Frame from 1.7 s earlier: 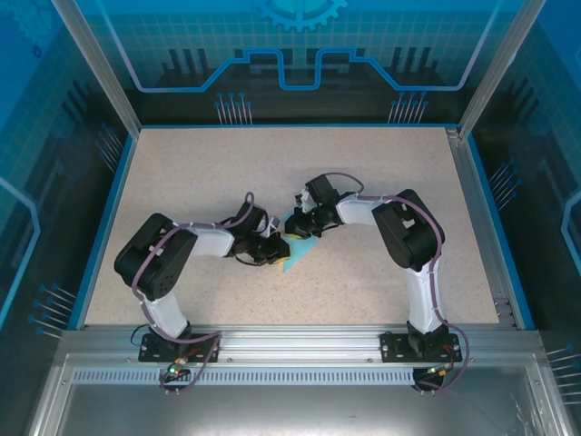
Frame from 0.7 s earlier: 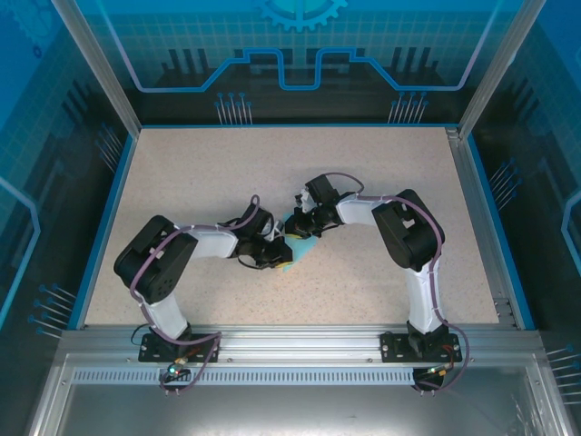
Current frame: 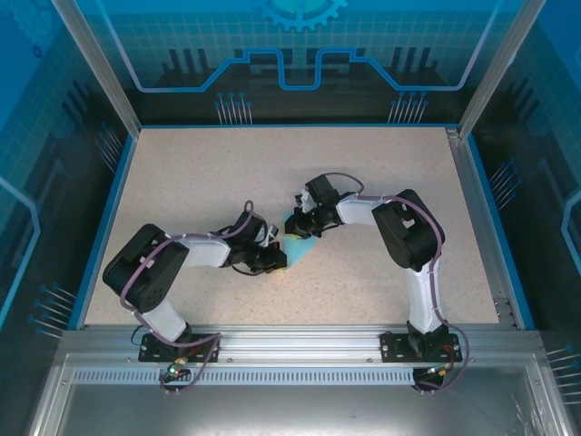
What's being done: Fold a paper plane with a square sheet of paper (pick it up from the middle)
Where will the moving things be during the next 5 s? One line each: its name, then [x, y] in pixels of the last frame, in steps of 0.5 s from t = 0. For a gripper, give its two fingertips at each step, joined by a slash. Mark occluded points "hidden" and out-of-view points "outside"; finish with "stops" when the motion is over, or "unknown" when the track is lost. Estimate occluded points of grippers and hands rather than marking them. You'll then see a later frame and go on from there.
robot's left gripper: [286, 267]/[287, 267] [277, 273]/[278, 273] [289, 251]/[291, 250] [288, 251]/[288, 251] stops
robot's right gripper: [286, 235]/[287, 236] [286, 235]/[287, 236] [286, 235]/[287, 236] [285, 234]/[287, 235] [291, 223]/[292, 223] [288, 238]/[288, 238] [292, 234]/[292, 234] [304, 216]/[304, 216] [314, 203]/[314, 203] [294, 227]/[294, 227] [304, 219]/[304, 219]

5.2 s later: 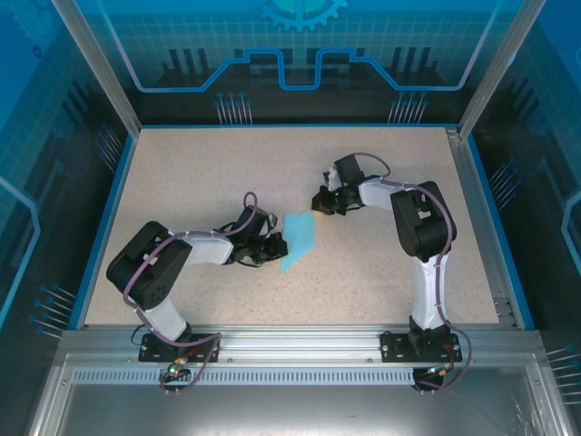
robot's left gripper: [285, 253]/[285, 253] [285, 253]/[285, 253] [281, 257]/[281, 257] [289, 238]/[293, 236] [292, 250]/[296, 248] [284, 262]/[287, 260] [277, 272]/[281, 271] [271, 267]/[278, 265] [276, 243]/[286, 240] stops
robot's right gripper: [312, 209]/[312, 209] [297, 212]/[298, 212] [296, 230]/[296, 230] [296, 230]/[296, 230] [296, 230]/[296, 230] [296, 230]/[296, 230] [296, 230]/[296, 230] [295, 230]/[295, 230] [299, 220]/[303, 221] [306, 235]/[312, 238] [308, 242]/[314, 244]

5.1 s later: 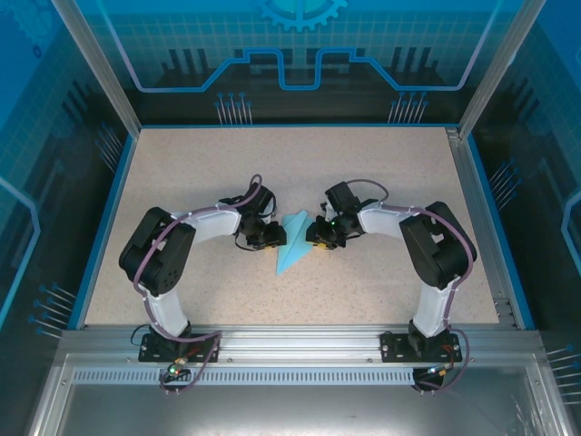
light blue folded paper: [294, 239] [293, 239] [291, 240] [290, 240] [289, 238] [295, 232] [330, 226] [310, 244] [305, 246] [304, 245] [299, 240]
robot's left gripper: [274, 246]/[283, 244] [274, 246]/[281, 245] [274, 246]/[279, 244] [274, 246]/[278, 244] [273, 244]/[277, 242] [265, 235]/[271, 232] [240, 228]/[250, 224] [224, 230]/[236, 225] [236, 233]/[248, 227] [257, 239]/[269, 233] [260, 238]/[272, 232]
robot's right gripper: [308, 242]/[314, 244] [303, 240]/[310, 243] [294, 233]/[302, 237] [292, 233]/[299, 237] [288, 229]/[292, 231] [292, 223]/[292, 223] [325, 206]/[325, 206] [287, 245]/[298, 237] [312, 216]/[317, 216] [304, 235]/[307, 236] [303, 231]/[306, 234]

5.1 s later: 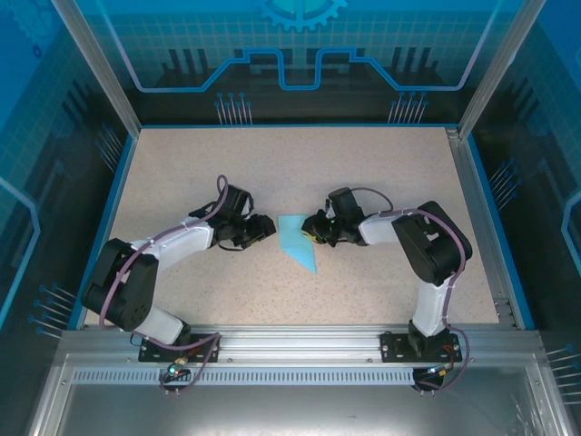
robot's left gripper: [261, 238]/[273, 232] [263, 238]/[274, 232] [266, 242]/[278, 235] [268, 243]/[279, 237] [272, 243]/[284, 236] [272, 244]/[284, 236] [271, 245]/[283, 238] [271, 245]/[283, 238] [266, 236]/[277, 227] [274, 233]/[283, 222] [280, 228]/[284, 221]
robot's right gripper: [302, 231]/[305, 233] [303, 226]/[305, 227] [303, 247]/[304, 248] [308, 253]/[310, 253] [308, 251]/[311, 253] [306, 243]/[314, 246] [304, 248]/[313, 251] [302, 249]/[306, 250] [306, 244]/[306, 244] [305, 239]/[305, 239] [303, 239]/[303, 240]

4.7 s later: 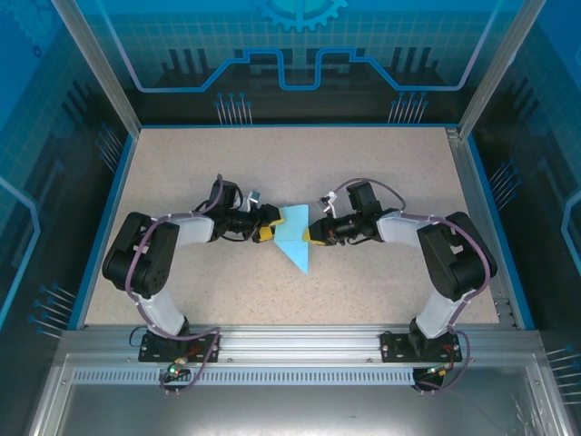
light blue folded paper: [293, 234] [292, 236] [294, 241] [296, 245] [296, 246] [295, 246] [294, 246] [293, 247] [292, 240] stops
robot's left gripper: [276, 231]/[284, 221] [281, 225]/[282, 223] [281, 232]/[281, 232] [283, 234]/[283, 234] [283, 234]/[283, 234] [282, 235]/[282, 235] [280, 237]/[284, 232] [273, 240]/[282, 231] [266, 230]/[277, 220] [273, 242]/[284, 232] [279, 236]/[280, 235]
robot's right gripper: [304, 238]/[304, 239] [302, 241]/[304, 242] [309, 240]/[320, 243] [296, 263]/[310, 254] [291, 268]/[302, 258] [295, 268]/[301, 262] [297, 264]/[298, 264] [298, 266]/[298, 266] [303, 262]/[303, 262] stops

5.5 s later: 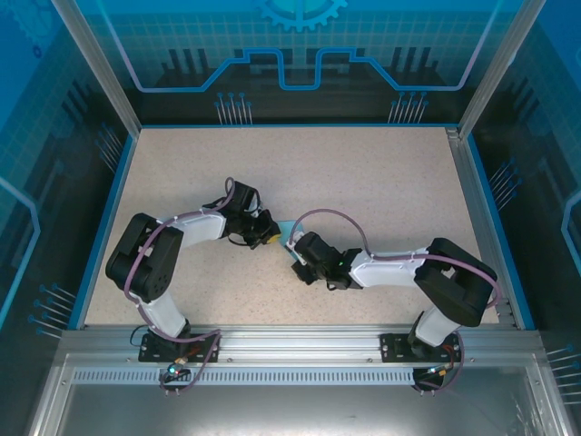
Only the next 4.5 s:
robot's left gripper: [279, 236]/[280, 236] [280, 237]/[280, 236] [271, 238]/[281, 229] [261, 233]/[273, 223] [261, 234]/[273, 224] [261, 236]/[273, 226] [266, 242]/[279, 230] [273, 240]/[276, 238] stops

